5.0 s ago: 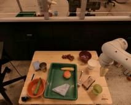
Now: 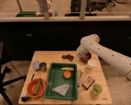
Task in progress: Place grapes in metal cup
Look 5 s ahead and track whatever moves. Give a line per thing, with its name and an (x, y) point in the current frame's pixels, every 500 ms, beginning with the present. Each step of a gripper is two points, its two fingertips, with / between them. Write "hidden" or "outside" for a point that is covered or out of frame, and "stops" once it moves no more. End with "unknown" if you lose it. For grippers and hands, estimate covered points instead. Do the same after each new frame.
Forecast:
robot gripper: (76, 63)/(74, 60) (75, 63)/(74, 59) (74, 63)/(73, 59) (73, 63)/(73, 59) (73, 63)/(72, 59) (72, 62)/(72, 58) (71, 62)/(71, 58) (70, 62)/(71, 58) (69, 62)/(70, 58) stops

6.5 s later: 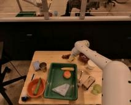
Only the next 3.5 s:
robot gripper: (69, 61)/(69, 58) (69, 60)/(69, 57) (69, 59)/(69, 57) (69, 59)/(69, 56) (68, 58)/(69, 55) (68, 57)/(69, 55) (68, 56)/(68, 54) (68, 55)/(68, 54)

